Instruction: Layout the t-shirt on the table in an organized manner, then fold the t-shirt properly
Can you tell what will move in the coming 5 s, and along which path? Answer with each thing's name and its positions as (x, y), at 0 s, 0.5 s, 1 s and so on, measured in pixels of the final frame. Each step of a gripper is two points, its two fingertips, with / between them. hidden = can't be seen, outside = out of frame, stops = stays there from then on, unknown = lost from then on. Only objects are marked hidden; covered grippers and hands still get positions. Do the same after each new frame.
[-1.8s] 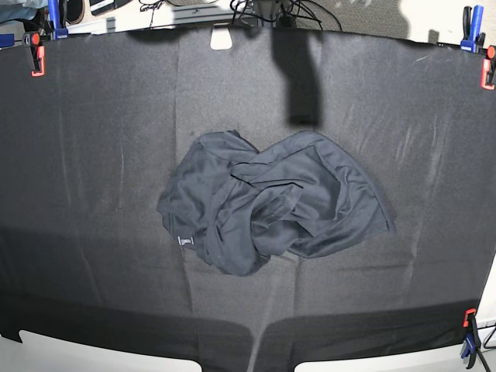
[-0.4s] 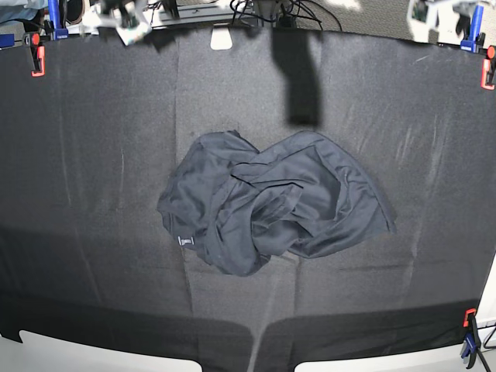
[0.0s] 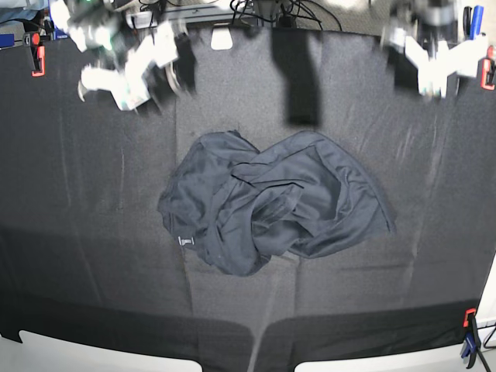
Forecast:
dark grey t-shirt: (271, 200) (271, 200) (271, 200) (272, 200) (273, 201) (274, 201) (274, 201) (274, 201) (274, 201) (274, 202) (274, 213)
robot's left gripper: (454, 88)/(428, 85) (414, 182)/(389, 179) (398, 227)/(378, 227) (397, 216)/(382, 218) (402, 213)/(401, 213) (402, 214)/(401, 213) (402, 213)/(401, 213) (402, 213)/(401, 213) (402, 213)/(401, 213) (402, 213)/(401, 213) (420, 222)/(419, 222)
robot's right gripper: (183, 73)/(153, 92) (207, 98)/(177, 118) (211, 99)/(180, 118) (210, 99)/(180, 118) (209, 113)/(177, 131) (235, 137)/(213, 161) (247, 160)/(228, 187) (253, 158)/(234, 184) (253, 154)/(233, 178) (245, 173)/(245, 173) (217, 200)/(216, 200)

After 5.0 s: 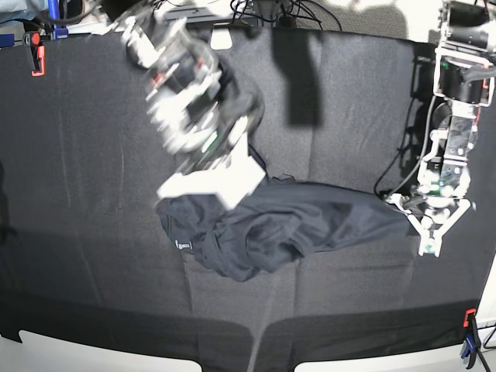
dark grey t-shirt: (274, 213) (274, 213) (274, 213) (274, 213) (274, 213) (275, 216) (278, 228) (281, 241) (284, 266) (287, 271) (290, 276)
robot's left gripper: (420, 222)/(419, 222) (424, 251)/(424, 251) (423, 244)/(423, 244) (423, 244)/(423, 244) (423, 244)/(423, 244) (422, 244)/(421, 244) (422, 244)/(421, 244) (422, 253)/(421, 253) (428, 298)/(427, 298) (437, 359)/(436, 359) (433, 354)/(432, 354)
robot's right gripper: (217, 200)/(216, 200) (184, 306)/(184, 306) (246, 189)/(246, 190) (209, 128)/(198, 151) (218, 122)/(210, 147) (225, 139)/(219, 163) (227, 148)/(227, 148) (218, 218)/(218, 219) outside (130, 366)/(129, 366) (207, 267)/(207, 267)

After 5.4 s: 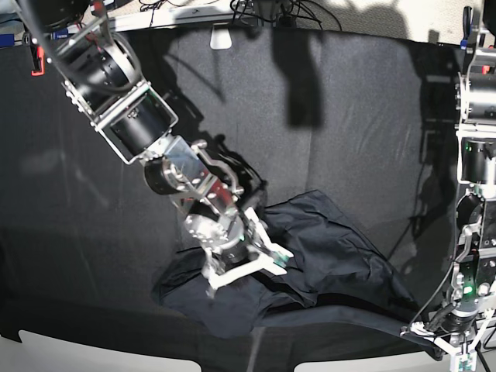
dark grey t-shirt: (290, 276) (290, 276) (288, 275) (273, 260) (249, 232) (236, 216) (235, 215) stops
robot's right gripper: (245, 253)/(236, 275) (242, 255)/(231, 275) (221, 281)/(221, 281) (169, 221)/(168, 222) (121, 147)/(121, 148) (134, 114)/(133, 114) (167, 124)/(155, 140) (140, 249)/(117, 252) (203, 269)/(189, 282) (229, 237)/(225, 256) (222, 247)/(217, 261)

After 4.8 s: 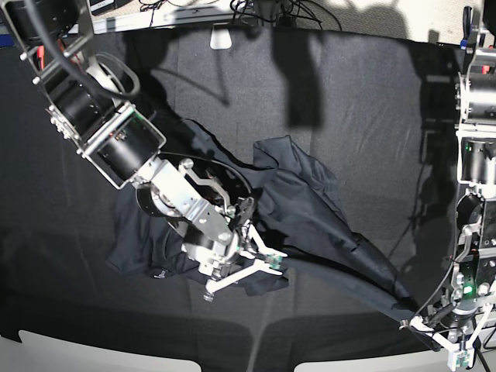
dark grey t-shirt: (233, 212) (233, 212) (235, 216) (253, 249) (265, 276) (275, 299) (284, 322) (276, 327) (275, 321) (287, 295) (304, 267)
robot's left gripper: (431, 343)/(431, 343) (431, 343)/(431, 343) (431, 343)/(431, 343) (433, 356)/(432, 357) outside outside outside outside outside (431, 318)/(430, 318) (450, 245)/(449, 245)
robot's right gripper: (232, 244)/(228, 258) (219, 251)/(215, 264) (213, 278)/(213, 278) (198, 370)/(197, 370) outside outside outside outside outside (228, 345)/(228, 346) (233, 253)/(232, 253)

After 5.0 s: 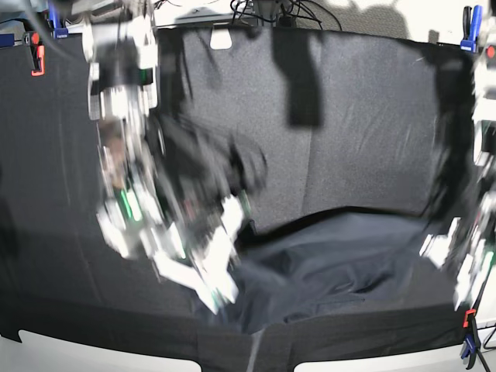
dark grey t-shirt: (304, 267) (292, 229) (281, 197) (282, 183) (284, 173) (288, 174) (291, 174) stops
robot's left gripper: (450, 245)/(449, 245) (439, 179)/(438, 179) (441, 119)/(440, 119) (442, 85)/(441, 84) (437, 103)/(436, 102) (449, 100)/(448, 100) (450, 111)/(449, 111) (455, 110)/(455, 110) (475, 120)/(449, 108) (464, 186)/(435, 171) (441, 242)/(407, 230)
robot's right gripper: (233, 253)/(232, 253) (200, 158)/(200, 158) (187, 94)/(186, 95) (154, 67)/(154, 67) (157, 154)/(138, 164) (147, 247)/(130, 251) (152, 251)/(136, 254) (152, 250)/(136, 253) (151, 254)/(135, 257) (162, 238)/(146, 243) (181, 223)/(167, 228)

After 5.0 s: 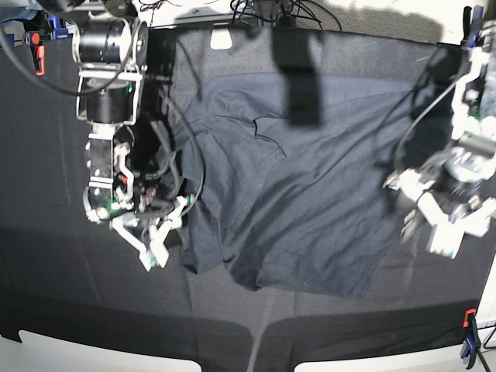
dark grey t-shirt: (294, 175) (294, 175) (294, 175) (288, 170) (283, 164) (277, 159) (277, 159) (277, 159) (281, 160) (285, 158) (288, 151)
robot's left gripper: (441, 242)/(407, 230) (397, 252)/(366, 247) (345, 248)/(318, 246) (348, 231)/(321, 229) (355, 228)/(329, 225) stops
robot's right gripper: (181, 223)/(167, 228) (183, 206)/(178, 208) (175, 200)/(174, 200) (162, 198)/(161, 199) (85, 175)/(84, 175) (63, 121)/(62, 121) (56, 176)/(38, 179) (74, 188)/(57, 190) (108, 190)/(108, 190) (172, 139)/(172, 140) (195, 64)/(195, 65)

